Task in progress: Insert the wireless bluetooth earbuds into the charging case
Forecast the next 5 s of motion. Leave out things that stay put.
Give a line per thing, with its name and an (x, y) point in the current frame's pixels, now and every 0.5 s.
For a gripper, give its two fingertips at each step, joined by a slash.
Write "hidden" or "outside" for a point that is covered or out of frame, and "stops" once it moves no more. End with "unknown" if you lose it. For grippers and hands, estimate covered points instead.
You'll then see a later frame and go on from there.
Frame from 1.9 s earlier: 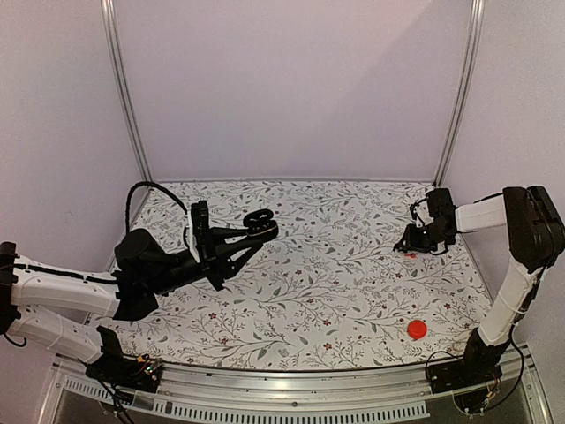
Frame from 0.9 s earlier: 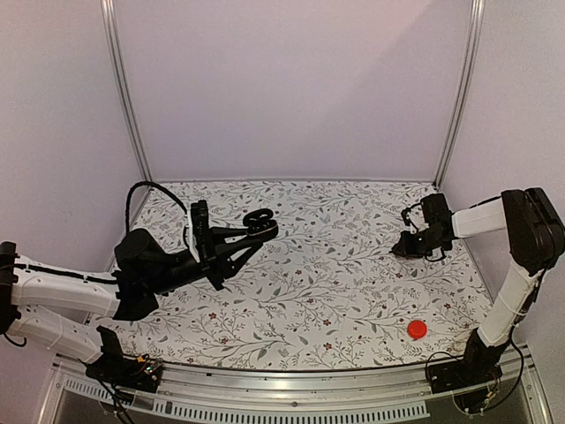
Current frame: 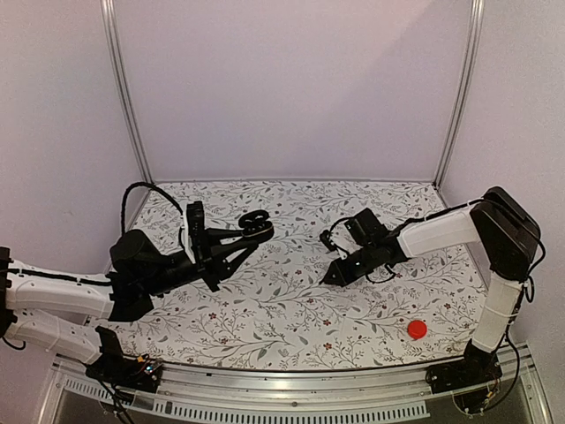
black earbud: (321, 283) (313, 291) stops
robot's right gripper: (326, 280)/(329, 278) (315, 289)/(321, 285) (316, 288)/(321, 285) (316, 289)/(321, 286) (316, 290)/(321, 286) (320, 290)/(324, 287) (319, 290)/(323, 287) (320, 290)/(323, 288) (320, 295)/(325, 290) (313, 292)/(318, 288) (314, 294)/(321, 289)

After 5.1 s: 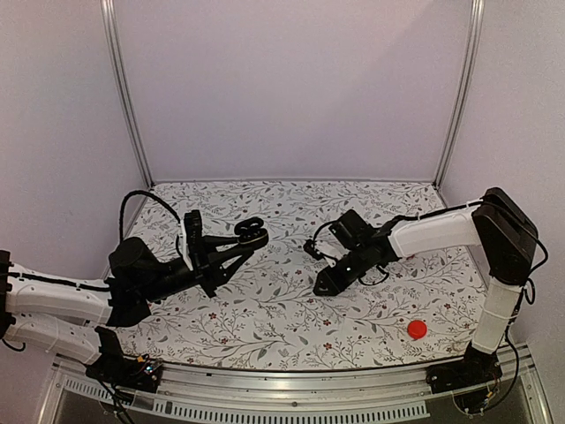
black earbud: (315, 292) (316, 291) (318, 290) (315, 292) (308, 299) (305, 302) stops
robot's right gripper: (316, 291)/(323, 287) (320, 281)/(328, 277) (319, 285)/(327, 281) (313, 285)/(320, 282) (306, 299)/(311, 294) (309, 297)/(313, 293) (306, 296)/(311, 291) (312, 303)/(316, 300) (313, 302)/(316, 299) (309, 296)/(312, 294) (304, 291)/(311, 285)

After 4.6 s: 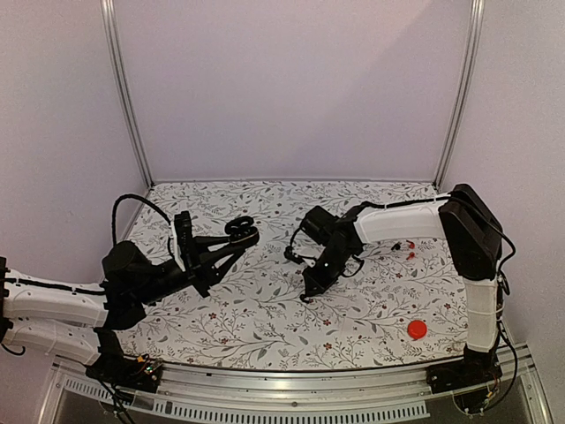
black earbud: (304, 299) (303, 299) (303, 299) (303, 300) (302, 301) (302, 301) (304, 267) (306, 205) (301, 181) (295, 173) (284, 194)
robot's right gripper: (308, 295)/(311, 293) (302, 289)/(310, 282) (298, 291)/(306, 283) (302, 300)/(309, 292) (298, 303)/(305, 296) (298, 302)/(302, 298) (298, 293)/(301, 290) (302, 200)/(306, 198) (300, 171)/(302, 168) (294, 165)/(295, 161) (282, 187)/(284, 182)

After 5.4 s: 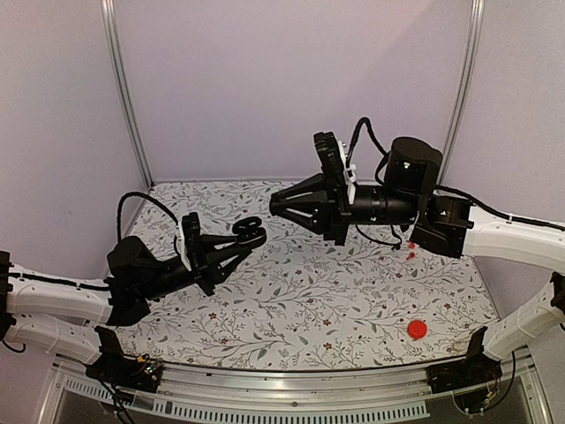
black charging case: (250, 232) (250, 232) (251, 232) (249, 232) (250, 232) (249, 228) (248, 225) (247, 223) (246, 220) stops
black earbud: (273, 212) (266, 221) (259, 230) (253, 234) (243, 241) hidden hidden hidden hidden hidden hidden
robot's left gripper: (246, 240)/(249, 248) (247, 238)/(251, 248) (248, 238)/(253, 248) (247, 239)/(252, 250) (249, 240)/(253, 250) (248, 235)/(252, 245) (247, 233)/(252, 243) (246, 232)/(251, 241) (244, 229)/(250, 238) stops
robot's right gripper: (271, 207)/(272, 200) (270, 226)/(270, 218) (265, 231)/(265, 223) (256, 239)/(256, 230) (244, 240)/(245, 231) (240, 231)/(242, 223) (237, 229)/(240, 222) (237, 226)/(240, 218) (239, 221)/(243, 213) stops

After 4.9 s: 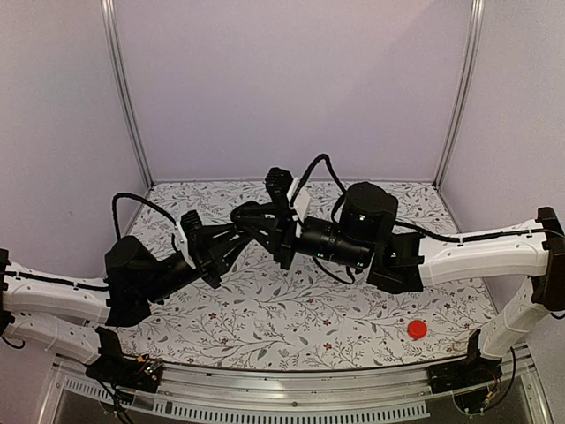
black charging case: (247, 217) (248, 217) (246, 215) (241, 208) (212, 202) (177, 194) (170, 199) stops
black earbud: hidden hidden hidden (240, 309) (212, 303) (197, 304) stops
robot's left gripper: (245, 226)/(251, 236) (245, 226)/(251, 236) (245, 226)/(251, 235) (237, 216)/(243, 224) (205, 205)/(212, 210) (177, 203)/(184, 204) (169, 207)/(176, 207) stops
robot's right gripper: (237, 218)/(241, 211) (237, 218)/(241, 212) (236, 219)/(245, 206) (241, 222)/(258, 200) (292, 190)/(310, 168) (240, 262)/(250, 247) (197, 290)/(206, 279) (193, 298)/(203, 287) (192, 306)/(201, 296) (216, 308)/(219, 303) (231, 303)/(237, 295)

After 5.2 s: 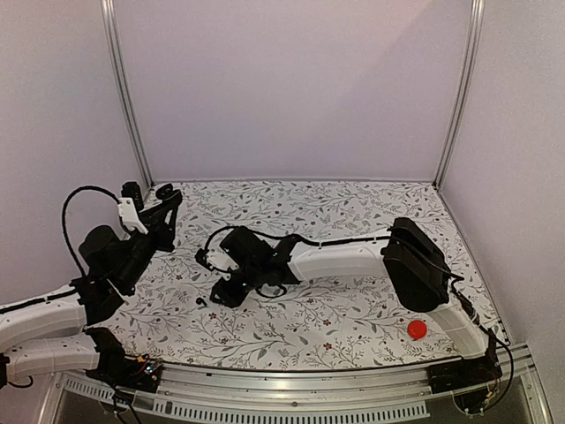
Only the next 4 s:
black earbud: (201, 302) (201, 302) (201, 303) hidden hidden hidden hidden (307, 329) (307, 329)
robot's right gripper: (213, 299)/(221, 289) (200, 302)/(206, 294) (199, 301)/(202, 297) (233, 309)/(236, 305) (283, 320)/(286, 316) (304, 330)/(311, 321) (313, 333)/(321, 323) (296, 331)/(302, 321) (300, 332)/(305, 322)

